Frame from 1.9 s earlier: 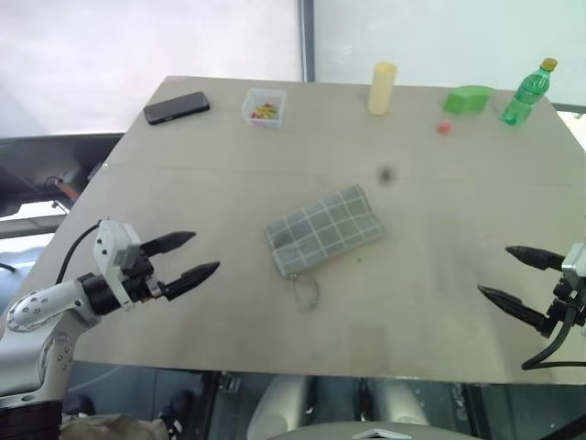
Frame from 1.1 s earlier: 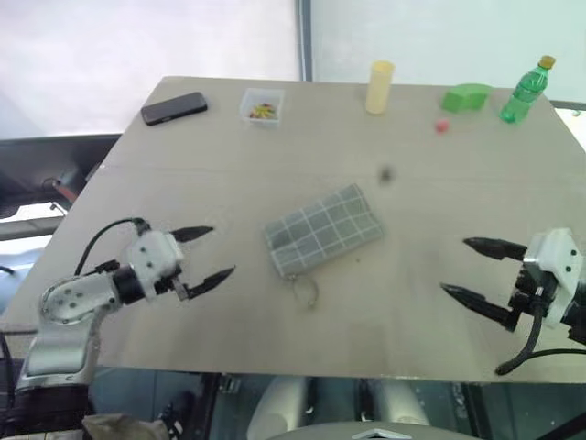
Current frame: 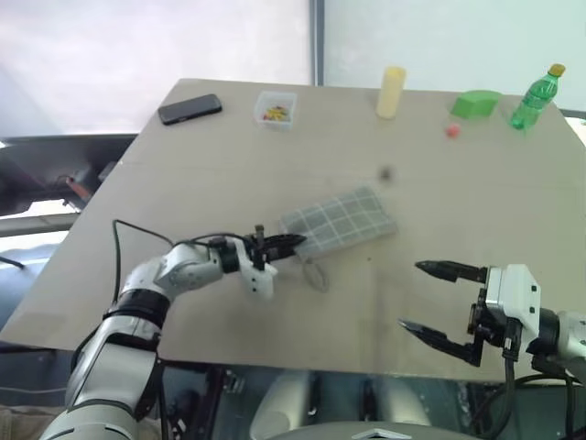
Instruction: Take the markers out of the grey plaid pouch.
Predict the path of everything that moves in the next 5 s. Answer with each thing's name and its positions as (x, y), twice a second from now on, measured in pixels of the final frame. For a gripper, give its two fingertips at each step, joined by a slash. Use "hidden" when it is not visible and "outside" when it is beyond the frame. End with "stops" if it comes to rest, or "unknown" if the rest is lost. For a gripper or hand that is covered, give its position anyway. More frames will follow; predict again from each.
grey plaid pouch: (339, 223) (396, 214) (382, 222) (387, 220) (390, 225) (393, 231) (396, 233) (401, 237) (404, 238) (399, 238) (391, 234)
left gripper: (307, 238)/(303, 247) (341, 213)/(340, 215) (342, 238)/(341, 241) (349, 237)/(348, 240) (349, 239)/(348, 242) (349, 241)/(348, 244) (350, 242)/(350, 245) (356, 244)/(355, 247) (358, 243)/(357, 247) (359, 249)/(358, 253) (358, 248)/(357, 253)
right gripper: (415, 264)/(398, 321) (422, 217)/(389, 261) (400, 220)/(376, 273) (359, 217)/(356, 223) (405, 209)/(403, 214) (452, 201)/(449, 205) (459, 199)/(448, 212) (408, 219)/(401, 227) (381, 236)/(379, 241) (378, 241)/(378, 248) (374, 237)/(375, 249)

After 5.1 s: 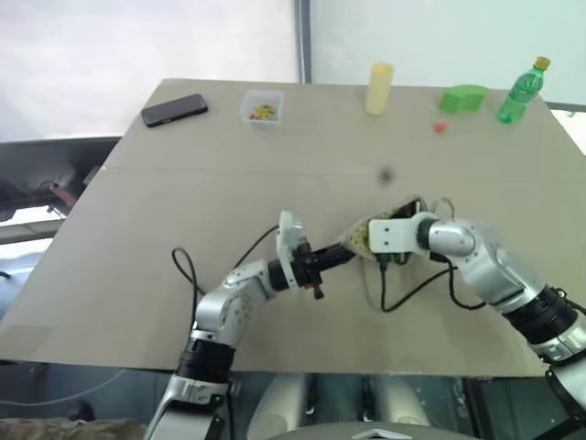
grey plaid pouch: (389, 233) (388, 229) (367, 223) (367, 229) (382, 241) (396, 253) (390, 251) (387, 249) (391, 254) (395, 261) (399, 266)
green highlighter marker: hidden (410, 215) (455, 229) (475, 232) (469, 234) (462, 236) (462, 236) hidden (462, 236) stops
left gripper: (358, 247)/(357, 252) (351, 236)/(350, 238) (326, 234)/(326, 236) (322, 238)/(321, 241) (331, 240)/(331, 245) (341, 243)/(340, 248) (337, 235)/(336, 240) (336, 234)/(335, 239) (339, 238)/(338, 244) (343, 242)/(342, 248) (346, 242)/(346, 248)
right gripper: (373, 236)/(375, 249) (407, 204)/(399, 224) (448, 221)/(442, 233) (458, 223)/(453, 232) (437, 215)/(432, 224) (415, 206)/(411, 215) (417, 215)/(415, 223) (407, 234)/(405, 241) (414, 213)/(412, 220) (421, 221)/(420, 228) (420, 233)/(421, 239)

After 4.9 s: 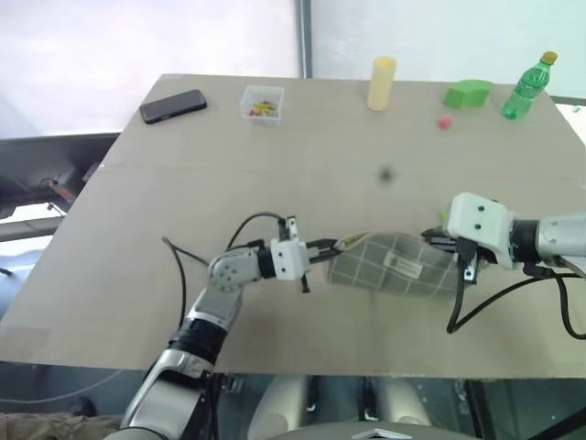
grey plaid pouch: (398, 266) (400, 265) (399, 264) (399, 267) (400, 277) (396, 271) (394, 281) (395, 224) (394, 226) (388, 229) (394, 239)
left gripper: (346, 242)/(345, 248) (348, 240)/(347, 247) (346, 244)/(346, 249) (345, 245)/(344, 252) (345, 246)/(344, 253) (345, 247)/(344, 253) (340, 258)/(339, 264) (335, 212)/(331, 220) (335, 220)/(332, 228) (339, 227)/(336, 235) (343, 246)/(341, 253)
right gripper: (421, 233)/(422, 239) (417, 231)/(418, 239) (422, 221)/(422, 229) (428, 230)/(427, 237) (415, 247)/(415, 254) (401, 294)/(401, 301) (388, 256)/(388, 262) (424, 214)/(422, 220) (415, 219)/(414, 226) (395, 234)/(395, 239) (364, 244)/(369, 249)

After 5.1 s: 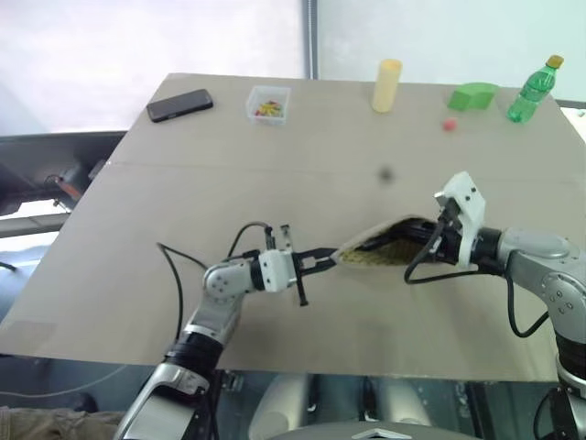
grey plaid pouch: (396, 242) (389, 245) (375, 235) (384, 237) (380, 251) (371, 244) (359, 236) (358, 217) (343, 222) (290, 207) (253, 221)
black marker with red cap: hidden hidden hidden hidden hidden hidden (375, 238) (453, 137) (479, 200) (479, 224) (479, 225)
left gripper: (343, 250)/(342, 258) (342, 257)/(341, 261) (331, 239)/(331, 244) (343, 243)/(342, 248) (337, 253)/(337, 258) (336, 252)/(335, 257) (326, 234)/(325, 238) (314, 221)/(313, 225) (297, 236)/(300, 240) (240, 217)/(243, 223) (212, 237)/(229, 261)
right gripper: (357, 246)/(364, 250) (366, 247)/(368, 254) (353, 233)/(354, 242) (372, 233)/(373, 241) (363, 249)/(364, 258) (358, 246)/(361, 258) (367, 235)/(365, 245) (445, 142)/(443, 150) (475, 196)/(470, 205) (479, 193)/(456, 214) (447, 224)/(426, 254)

